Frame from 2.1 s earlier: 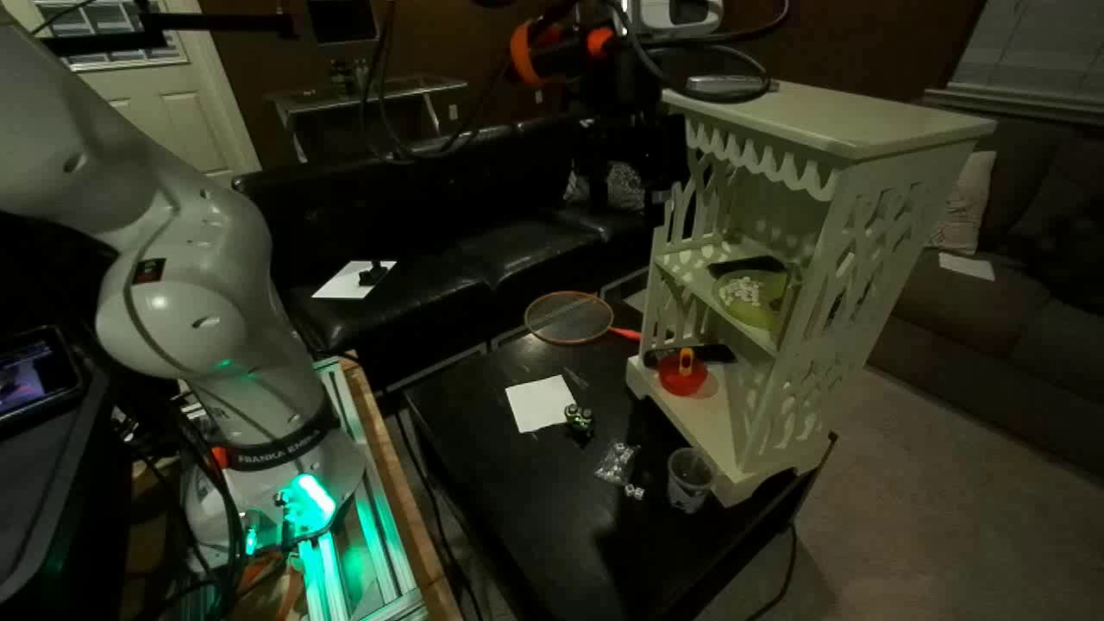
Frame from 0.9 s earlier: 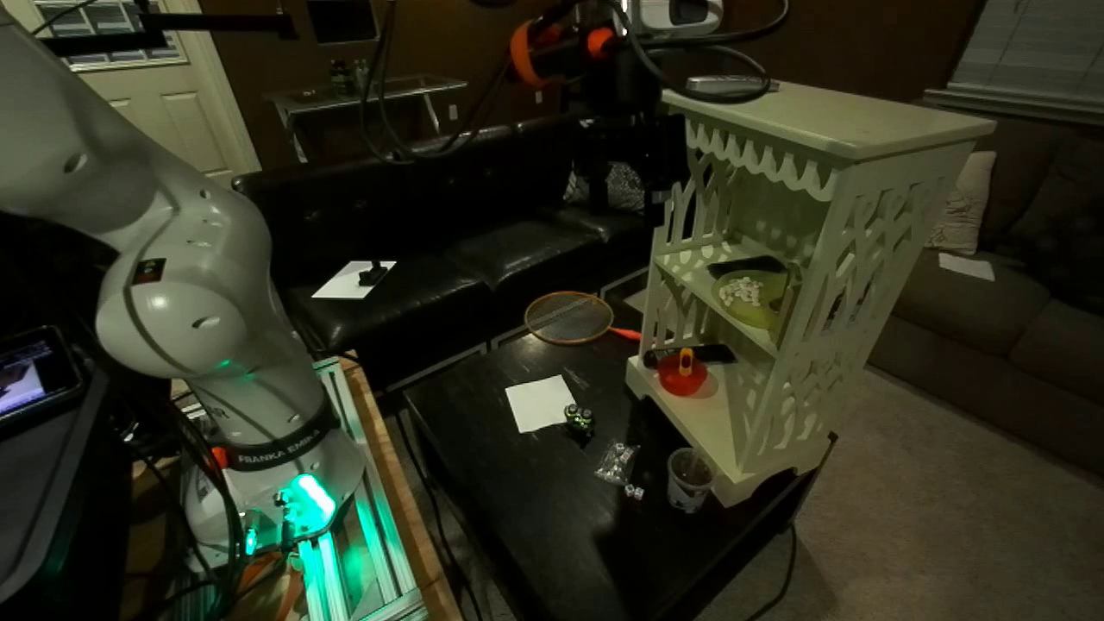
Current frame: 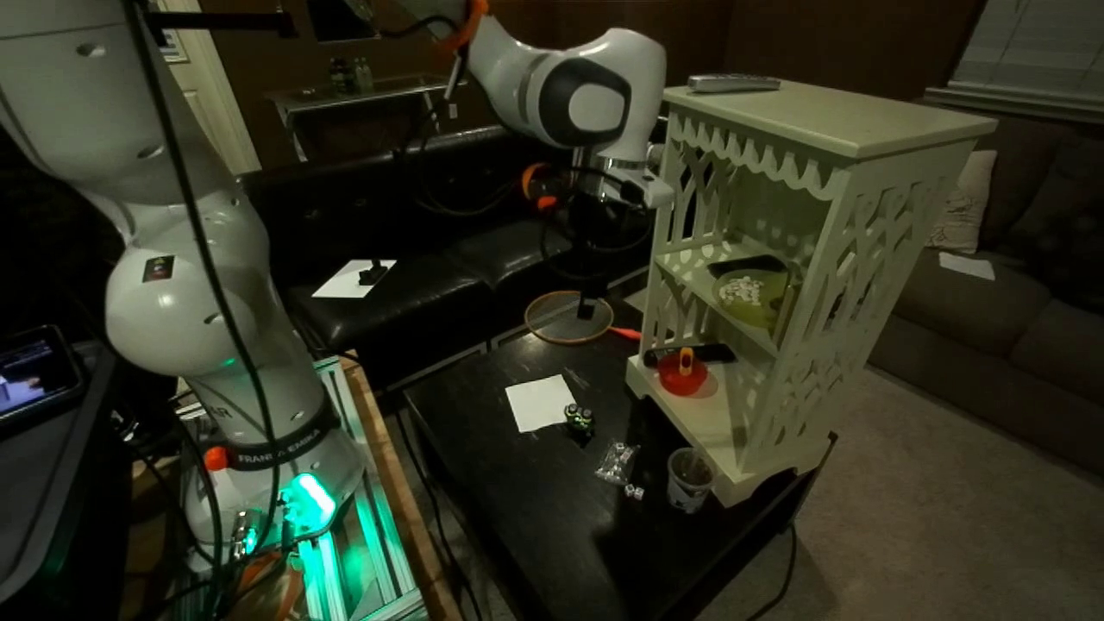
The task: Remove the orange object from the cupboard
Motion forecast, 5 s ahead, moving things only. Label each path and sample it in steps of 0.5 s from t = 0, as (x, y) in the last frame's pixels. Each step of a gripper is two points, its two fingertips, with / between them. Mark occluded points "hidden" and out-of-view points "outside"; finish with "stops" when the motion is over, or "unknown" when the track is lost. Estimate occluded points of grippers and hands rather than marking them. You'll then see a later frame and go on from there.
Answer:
gripper: (588, 319)/(580, 294) (588, 324)/(589, 295) (575, 383)/(590, 354) (573, 375)/(594, 347) (567, 374)/(588, 346) (594, 356)/(619, 328) (629, 359)/(651, 328) (637, 356)/(660, 326) (637, 377)/(661, 349) (654, 390)/(680, 363) (651, 398)/(677, 371)

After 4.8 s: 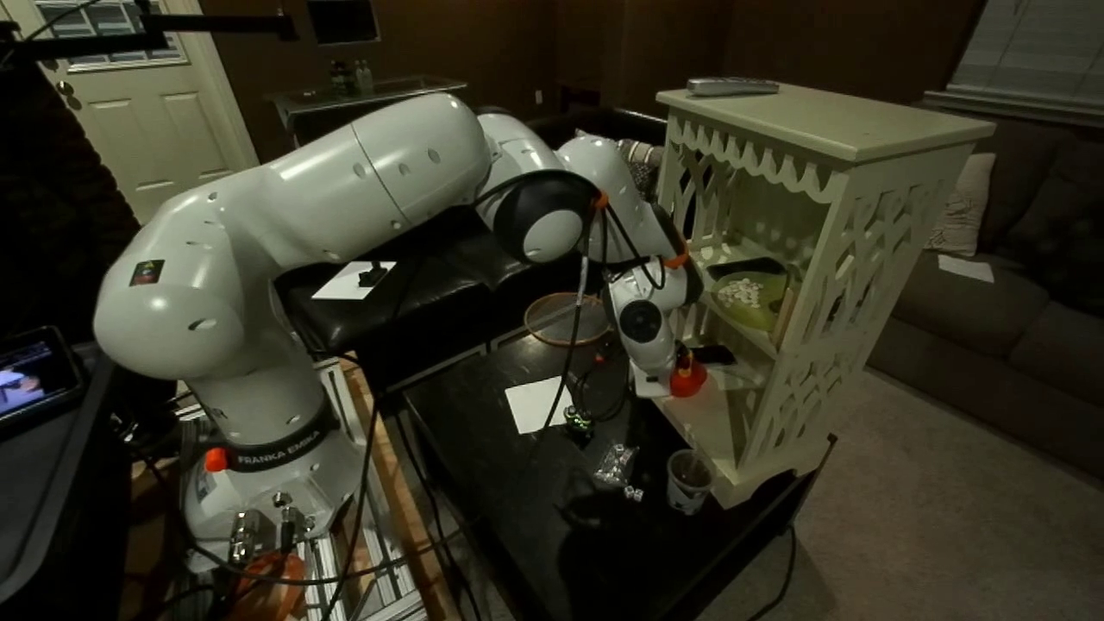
orange plastic cup with handle: (681, 373) (681, 373) (681, 373) (685, 372) (691, 372) (696, 371) (684, 379) (656, 391) (628, 409) (592, 417) (602, 431)
gripper: (652, 394)/(678, 367) (651, 397)/(676, 370) (647, 387)/(671, 361) (657, 388)/(680, 362) (666, 391)/(677, 377) (684, 389)/(685, 388) (670, 397)/(671, 396) (638, 408)/(639, 407) (609, 424)/(610, 423) (574, 431)/(575, 430) (580, 441)/(581, 440)

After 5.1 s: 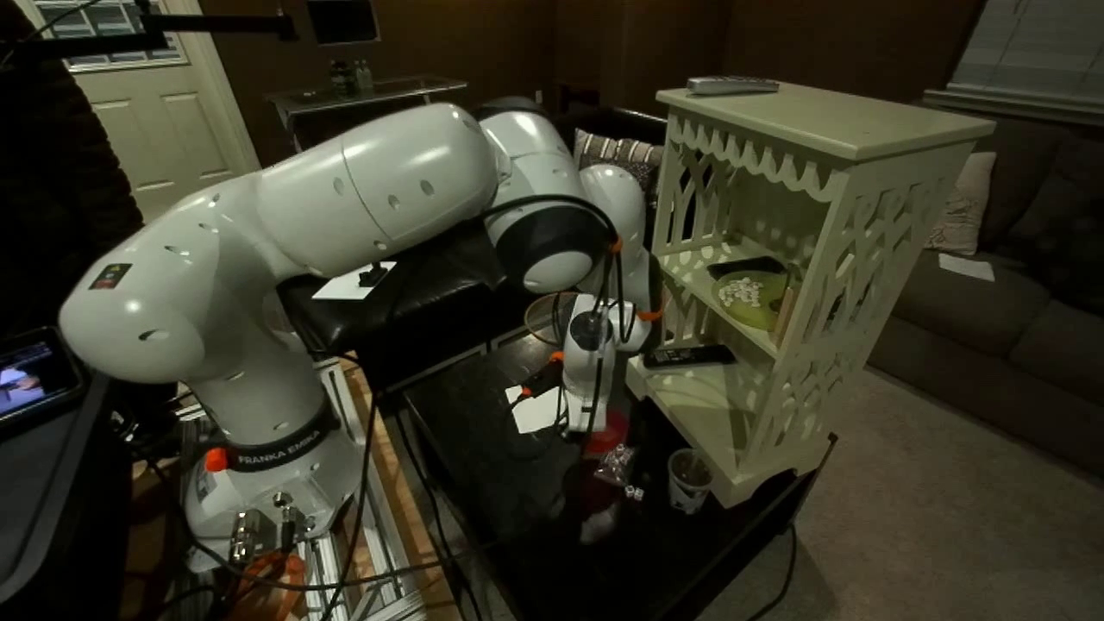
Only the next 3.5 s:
orange plastic cup with handle: (604, 433) (596, 486) (580, 496) (564, 503) (543, 507) (509, 493) (510, 479) (512, 473)
gripper: (584, 443)/(584, 442) (579, 479)/(580, 479) (585, 478)/(586, 477) (575, 505)/(576, 504) (543, 499)/(544, 498) (513, 484)/(515, 476) (527, 482)/(530, 462) unknown

